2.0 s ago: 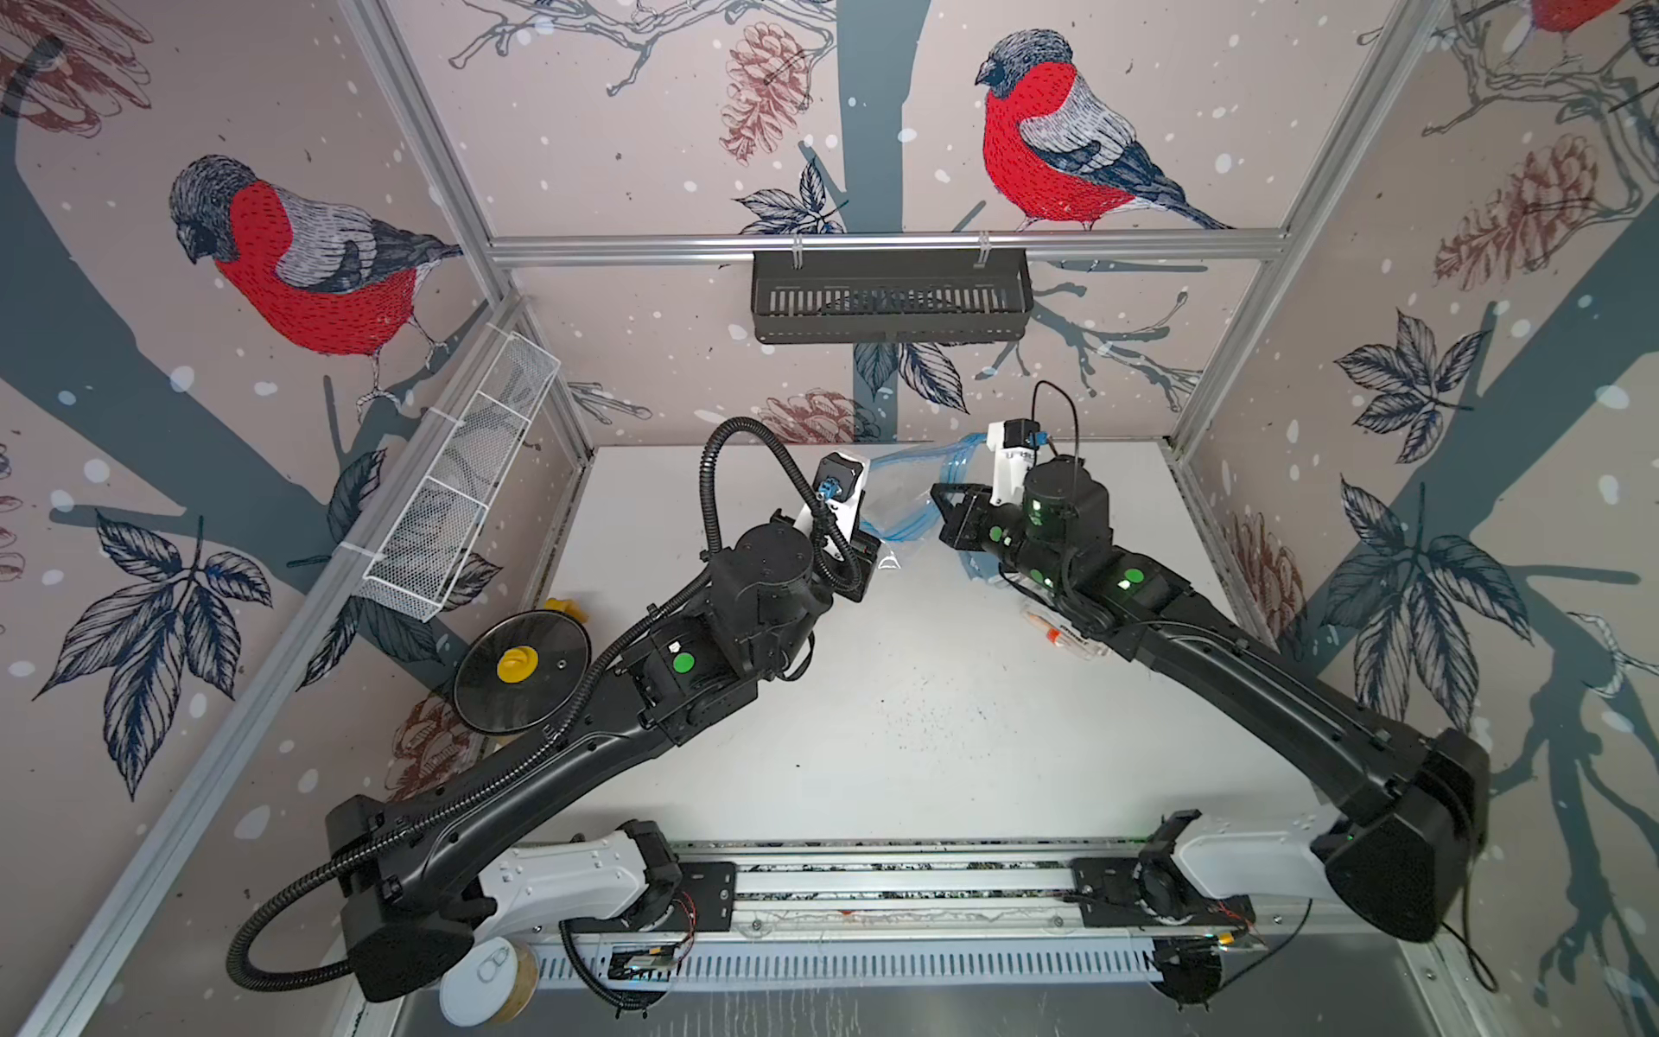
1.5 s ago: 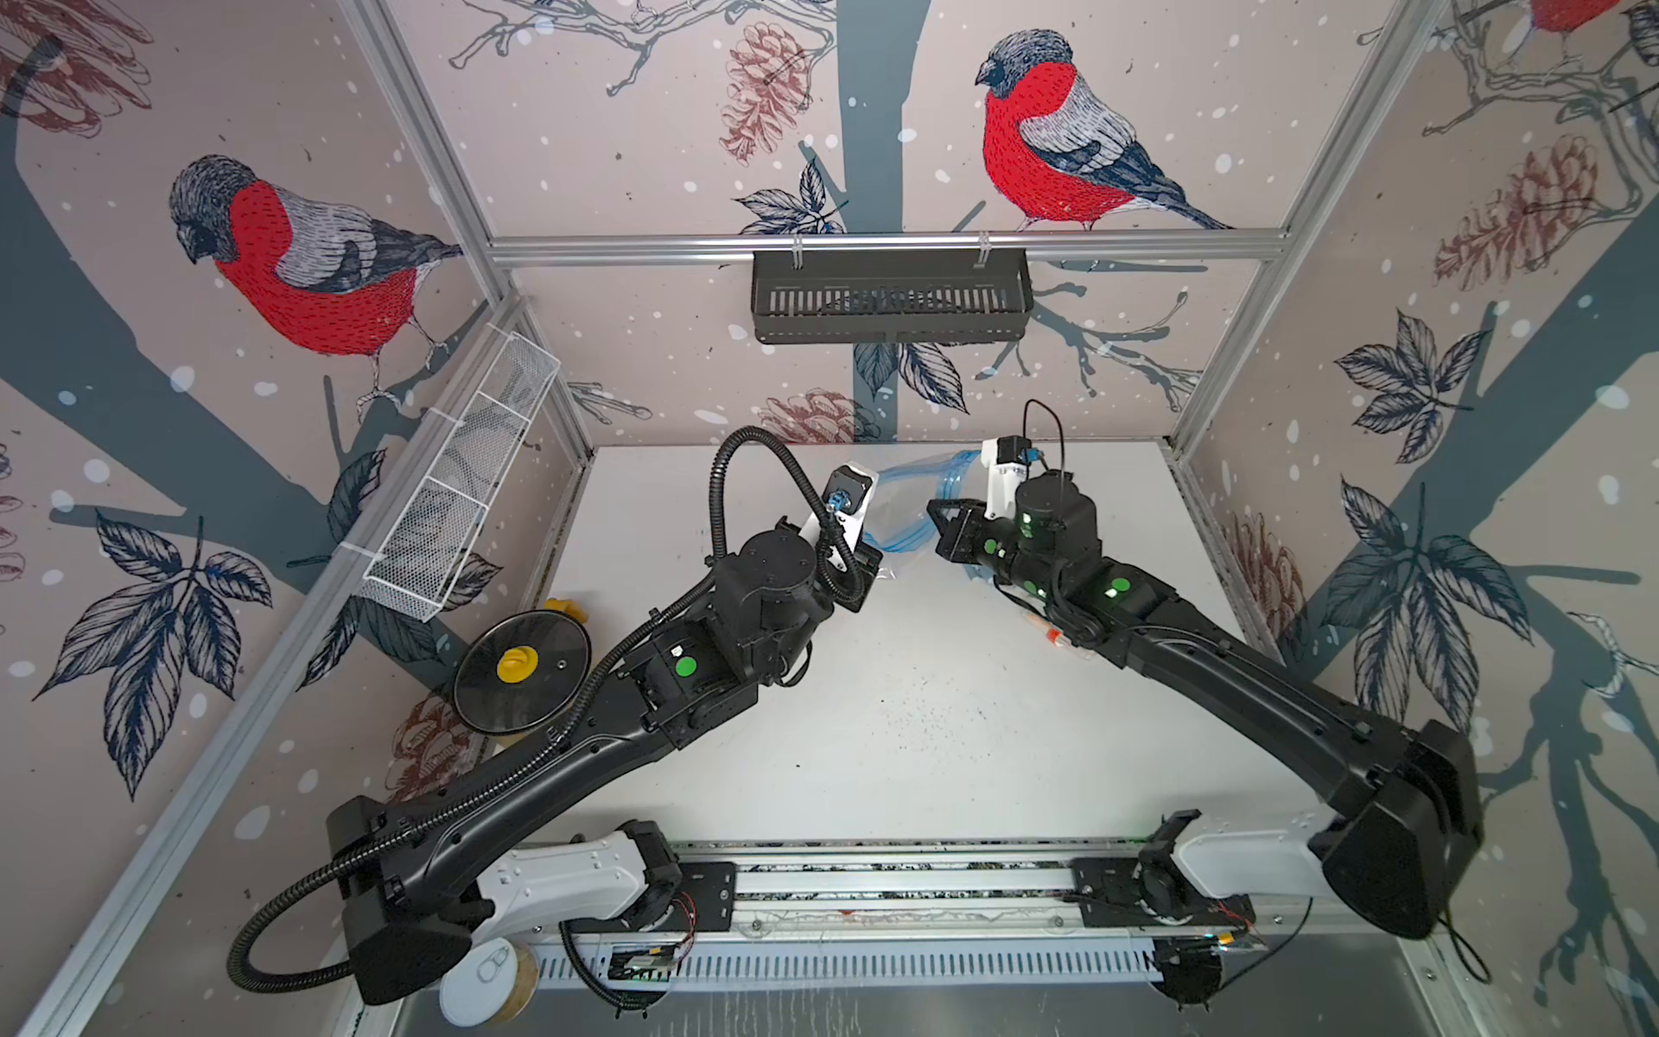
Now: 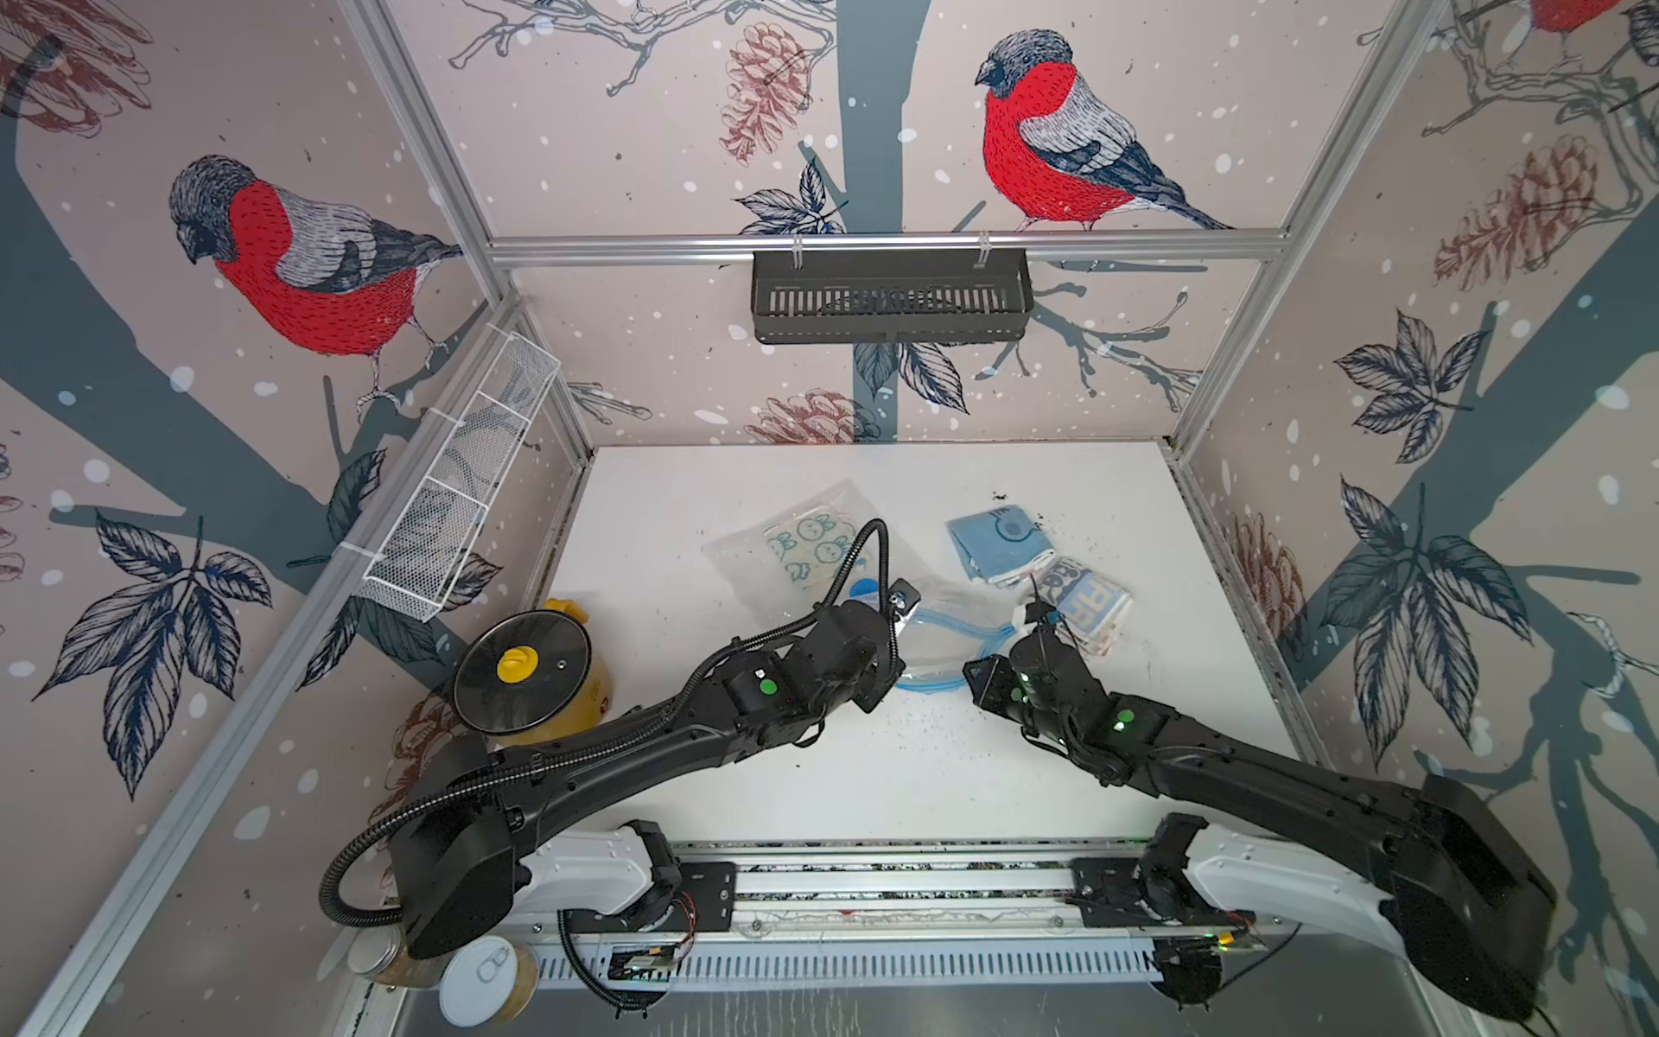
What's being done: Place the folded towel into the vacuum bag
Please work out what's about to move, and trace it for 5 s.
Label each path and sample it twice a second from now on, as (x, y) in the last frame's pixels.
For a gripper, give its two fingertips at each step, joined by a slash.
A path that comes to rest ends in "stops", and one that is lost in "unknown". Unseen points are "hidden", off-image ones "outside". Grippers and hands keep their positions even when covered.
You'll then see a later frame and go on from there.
clear vacuum bag with blue zip: (858, 588) (850, 584) (841, 578) (840, 576) (842, 576) (842, 574) (837, 569) (831, 561) (835, 557) (845, 563) (848, 565)
folded blue towel: (998, 539) (998, 539) (998, 539) (998, 539) (998, 539) (998, 539) (991, 541) (969, 583) (956, 646) (959, 666) (956, 666)
cream towel with teal pattern: (811, 547) (811, 523) (809, 512) stops
robot's left gripper: (886, 637)/(886, 638) (855, 665)/(856, 666) (827, 666)/(828, 666) (832, 662)/(833, 663) (838, 669)/(839, 669) (838, 660)/(839, 660) (827, 650)/(828, 650) (797, 620)/(797, 620) (792, 616)/(793, 616) (848, 640)/(849, 640) (860, 640)/(861, 641)
robot's right gripper: (965, 667)/(974, 670) (1039, 599)/(1082, 626) (1033, 575)/(1079, 600) (1060, 588)/(1111, 615) (1045, 586)/(1097, 606) (998, 555)/(1043, 578) (990, 556)/(1018, 569) (952, 588)/(978, 593) (967, 685)/(1001, 691) (1000, 669)/(1044, 691) (975, 674)/(1014, 690)

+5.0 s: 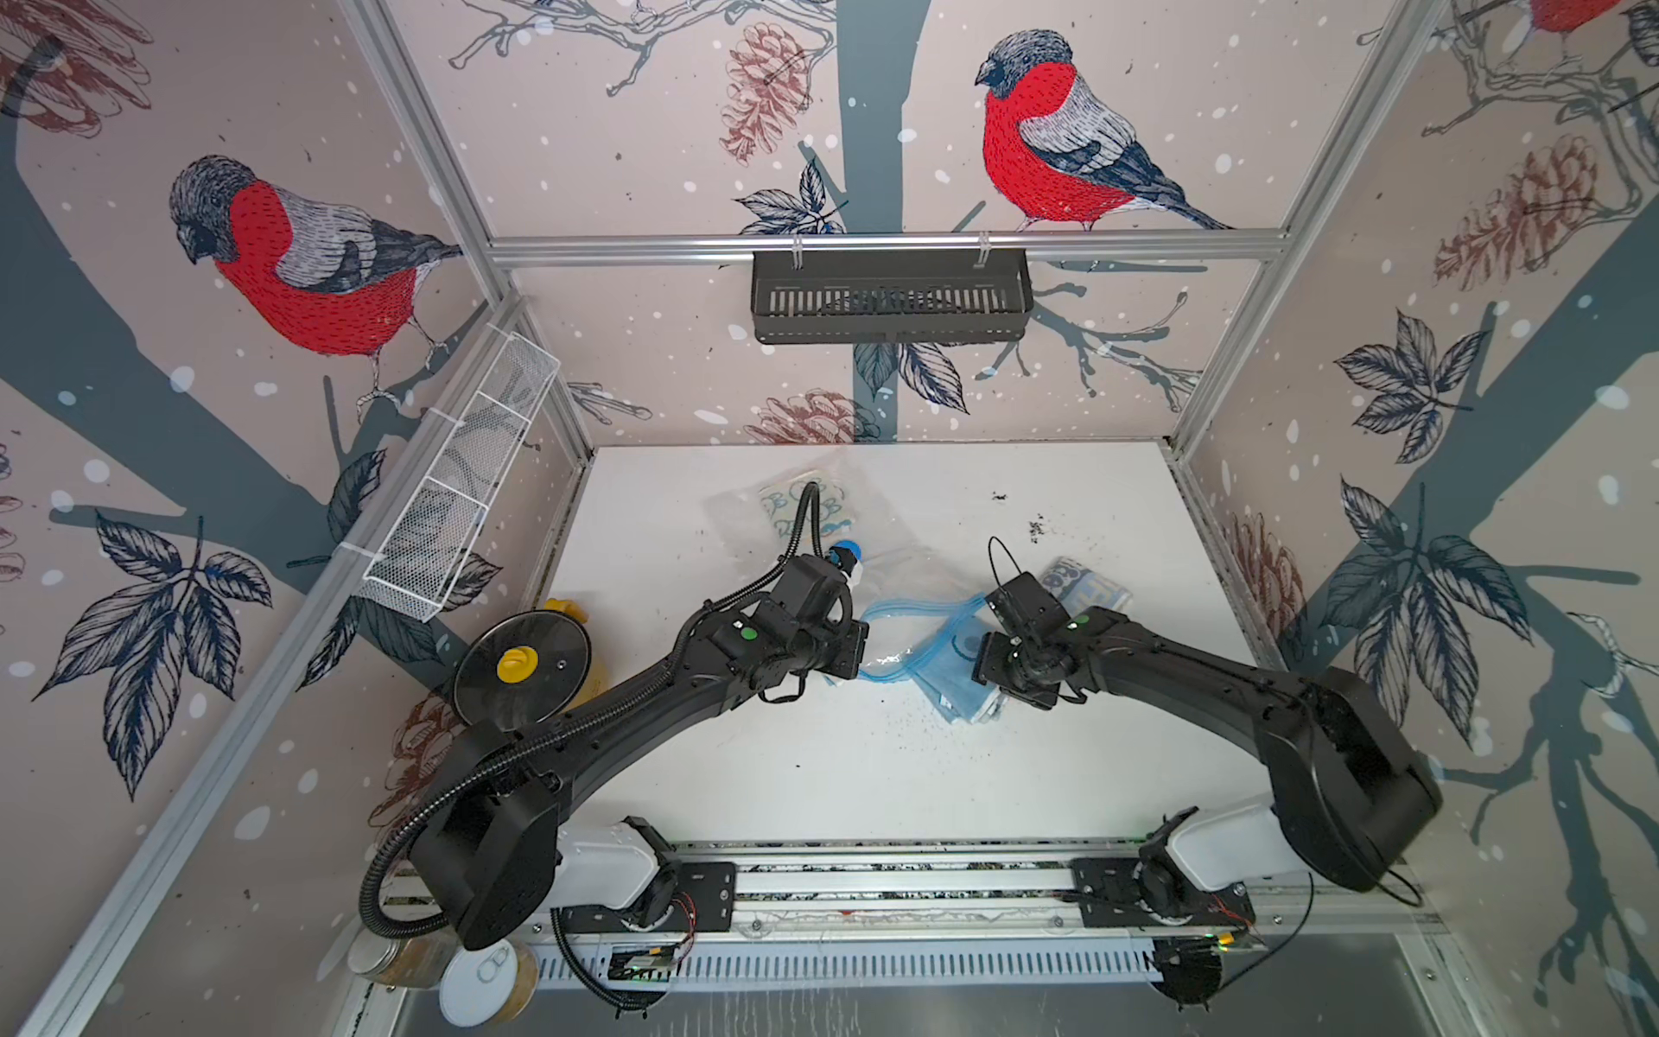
folded blue towel: (957, 666) (949, 658) (949, 648) (988, 677) (1010, 675) (1001, 684) (988, 676) (974, 681) (939, 674) (930, 651) (923, 630)
robot's right gripper: (976, 671)/(1015, 687) (973, 680)/(1007, 691) (975, 667)/(978, 668) (1015, 690)/(1018, 691) (1031, 678)/(1034, 679) (1024, 691)/(1027, 693) (1011, 685)/(1014, 686) (997, 691)/(1000, 692) (960, 676)/(963, 677) (954, 646)/(956, 647) (953, 620)/(955, 621)

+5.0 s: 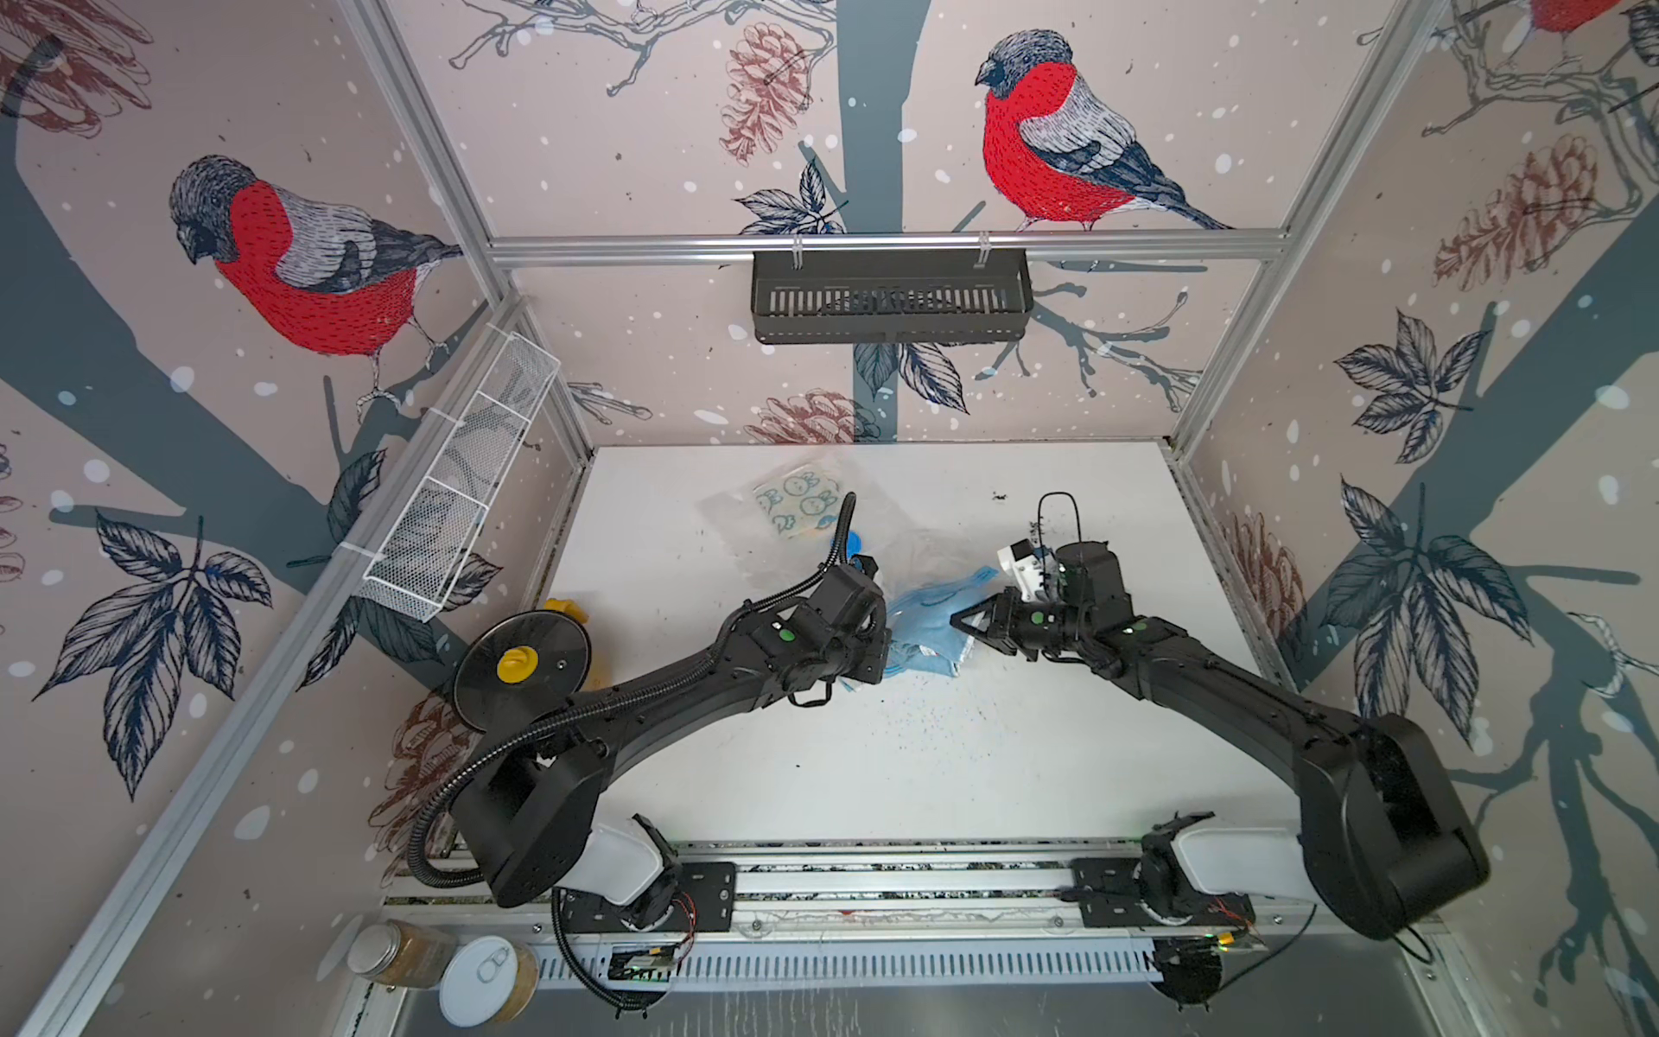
folded blue towel: (923, 630) (912, 643) (907, 640) (898, 631) (896, 626) (898, 625) (892, 622) (885, 616) (888, 615) (891, 614) (870, 574)
cream towel with teal pattern: (801, 503) (786, 509) (776, 517) (777, 520) (779, 522) (781, 524) (783, 524) (783, 525) (785, 528) (787, 533) (781, 546)
robot's left gripper: (877, 647)/(878, 647) (884, 648)/(885, 648) (888, 655)/(889, 655) (893, 651)/(894, 651) (897, 650)/(898, 650) (904, 653)/(905, 653) (905, 654)/(905, 654) (902, 658)/(903, 658) (904, 652)/(905, 652) (908, 639)/(909, 639) (905, 587)/(906, 587)
robot's right gripper: (953, 620)/(955, 621) (937, 642)/(940, 644) (932, 625)/(935, 627) (912, 633)/(920, 641) (937, 611)/(966, 634) (923, 644)/(946, 660) (930, 647)/(943, 655) (893, 644)/(906, 651) (942, 645)/(969, 664) (946, 652)/(959, 662) (929, 585)/(931, 585)

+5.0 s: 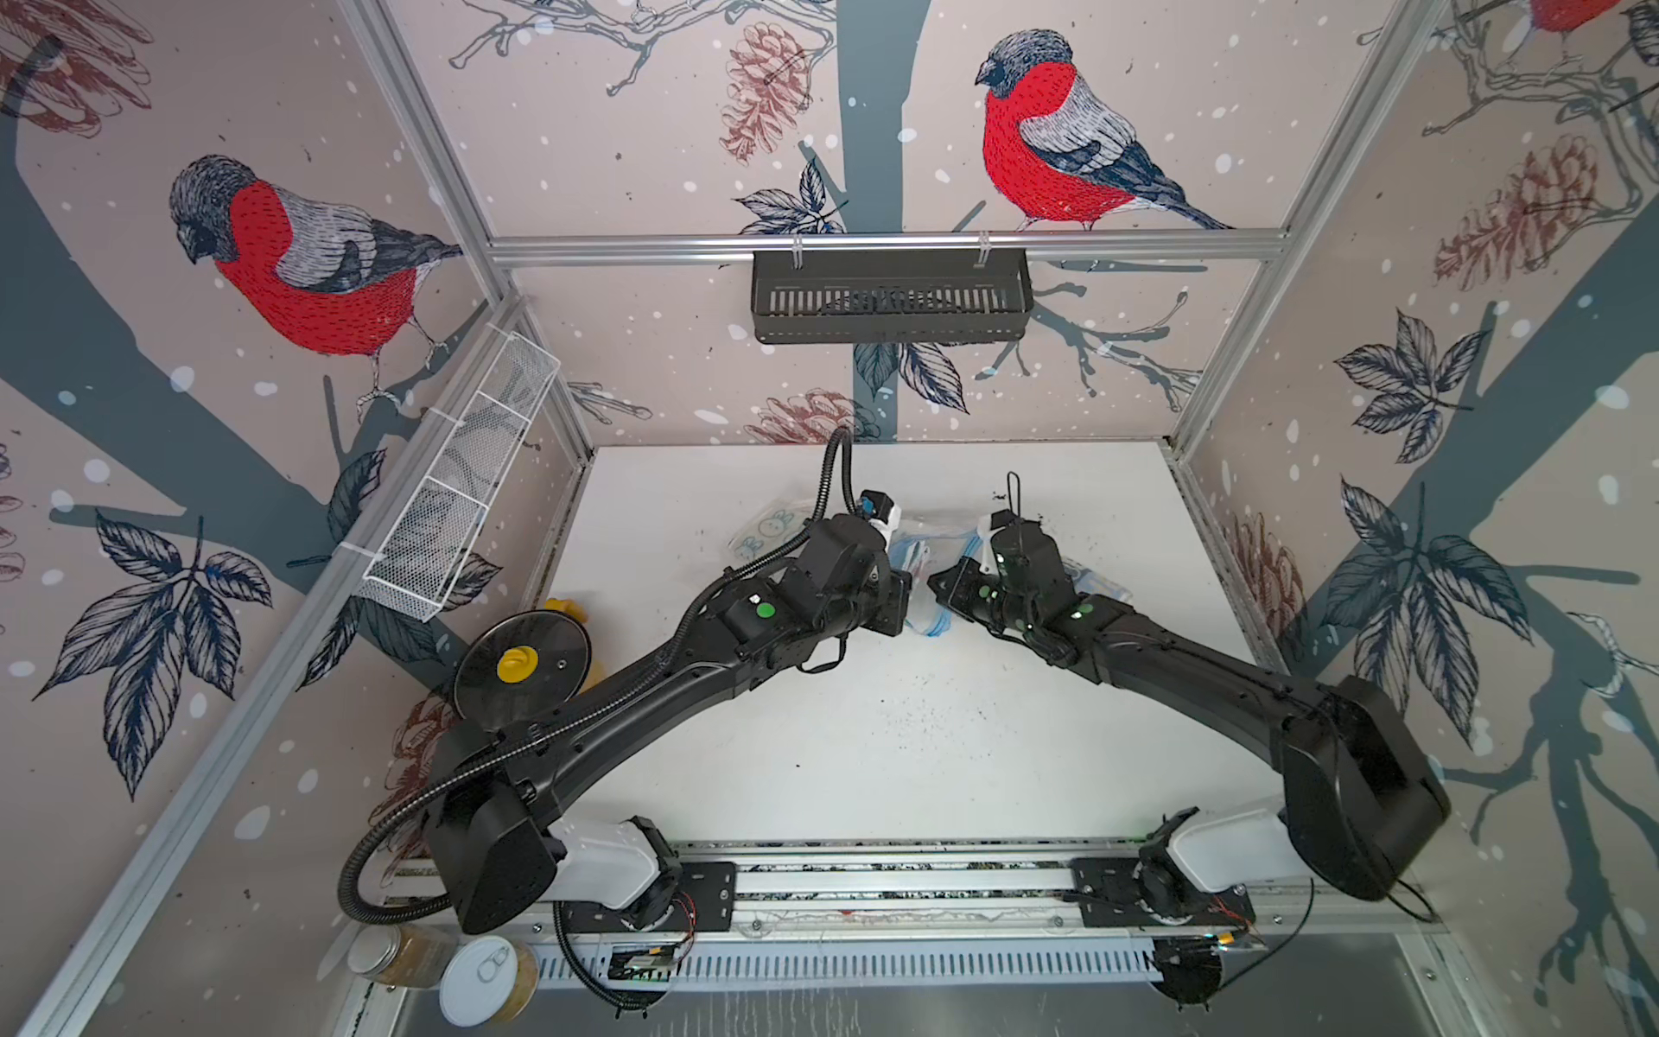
clear vacuum bag with blue zip: (858, 560) (861, 550) (862, 558) (873, 571) (871, 614) (864, 626) (845, 609) (843, 598) (840, 599) (829, 597) (825, 590)
folded blue towel: (868, 570) hidden hidden hidden (847, 611) (841, 619) (829, 595) (829, 582) (834, 583) (826, 581) (822, 576)
cream towel with teal pattern: (780, 547) hidden hidden hidden (780, 604) (780, 596) (786, 564) (788, 542) (788, 537) (788, 530) (788, 522)
robot's left gripper: (904, 582)/(905, 583) (873, 545)/(874, 546) (892, 539)/(893, 539) (920, 565)/(921, 566) (966, 681)/(966, 682) (947, 737)/(948, 737) (891, 675)/(892, 675) (875, 679)/(876, 679) (854, 718)/(854, 718) (824, 720)/(824, 720) (819, 687)/(820, 687)
robot's right gripper: (928, 580)/(930, 581) (924, 559)/(925, 559) (922, 566)/(923, 566) (936, 580)/(937, 580) (977, 637)/(977, 638) (970, 691)/(971, 691) (939, 693)/(939, 693) (958, 647)/(971, 656) (973, 638)/(1000, 656) (968, 610)/(999, 629) (934, 613)/(966, 629)

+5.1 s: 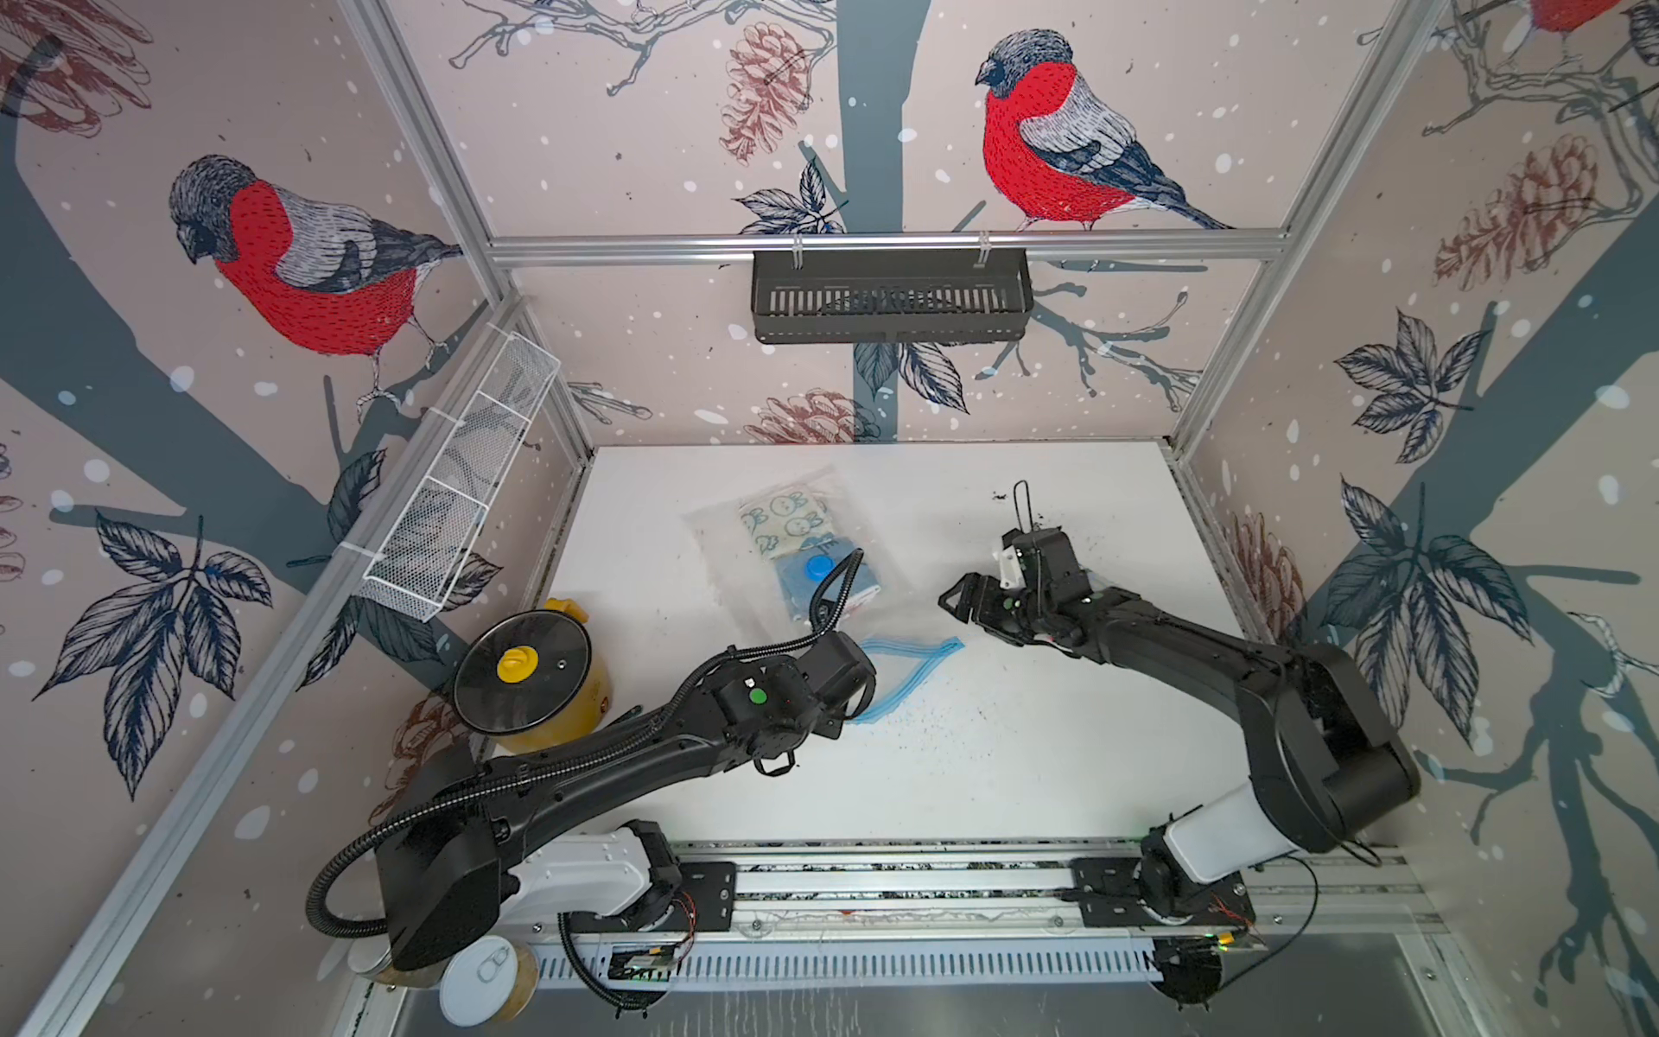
folded white, blue and orange towel: (1076, 604) (1076, 604) (1073, 606) (1062, 610) (1037, 620) (1040, 617) (1042, 612) (1042, 609) (1042, 599) (1040, 617) (1044, 642)
robot's left gripper: (818, 684)/(819, 684) (832, 671)/(832, 671) (843, 673)/(844, 673) (850, 675)/(851, 675) (872, 686)/(872, 687) (885, 689)/(886, 689) (887, 689)/(888, 689) (892, 687)/(892, 688) (893, 685)/(893, 686) (896, 669)/(897, 669) (894, 663)/(895, 664)
robot's right gripper: (940, 601)/(974, 617) (1030, 583)/(1091, 594) (1050, 606)/(1106, 615) (1023, 608)/(1071, 634) (1064, 614)/(1107, 650) (1055, 629)/(1097, 654) (1066, 628)/(1091, 644) (1052, 622)/(1088, 648) (1056, 612)/(1069, 622) (1054, 616)/(1057, 618) (1073, 629)/(1076, 631)

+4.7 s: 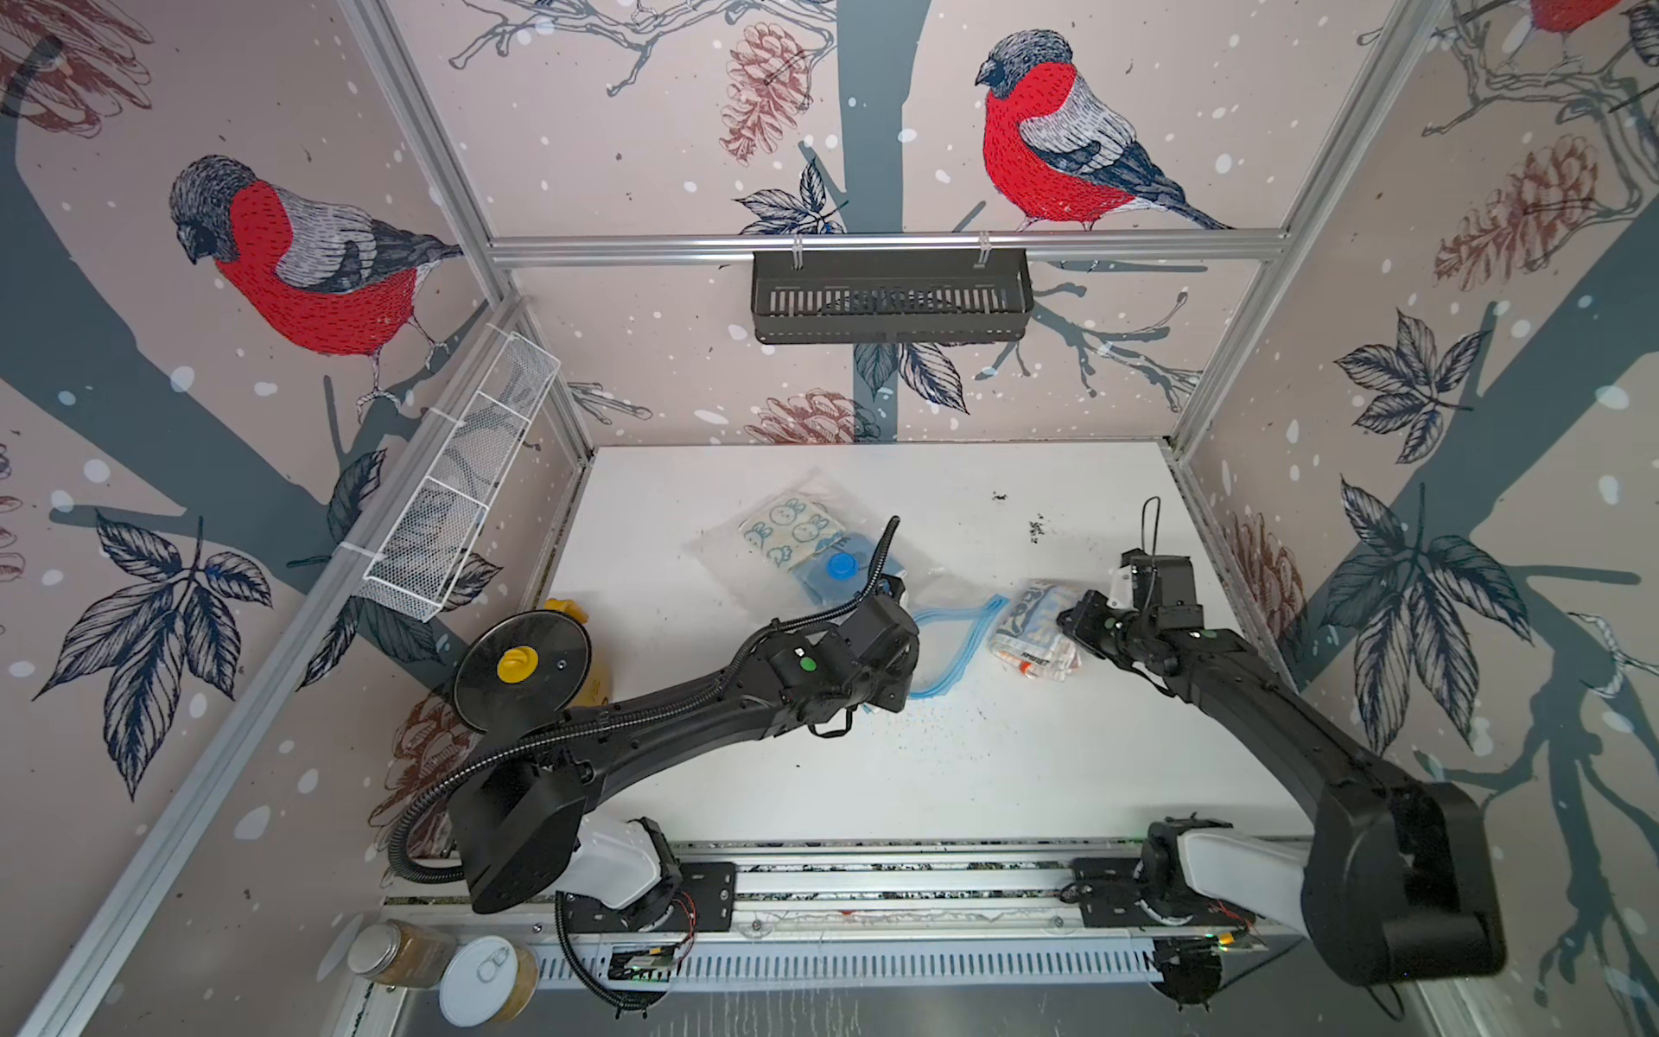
folded white, blue and orange towel: (1040, 630) (1047, 651) (998, 679) (989, 675) (987, 660) (972, 655) (957, 652) hidden hidden hidden (918, 651)
robot's left gripper: (894, 664)/(895, 664) (899, 659)/(900, 659) (917, 658)/(918, 658) (923, 672)/(924, 673) (941, 682)/(942, 682) (957, 680)/(958, 680) (962, 680)/(963, 680) (952, 691)/(952, 691) (938, 692)/(938, 692) (927, 698)/(928, 698) (926, 700)/(926, 701)
robot's right gripper: (1060, 618)/(1063, 619) (1070, 637)/(1072, 639) (1010, 675)/(1012, 676) (1012, 638)/(1013, 640) (1011, 637)/(1012, 639) (998, 631)/(999, 633) (971, 637)/(972, 640) (973, 641)/(975, 643) (941, 646)/(944, 647) (957, 633)/(966, 642) (945, 629)/(957, 643)

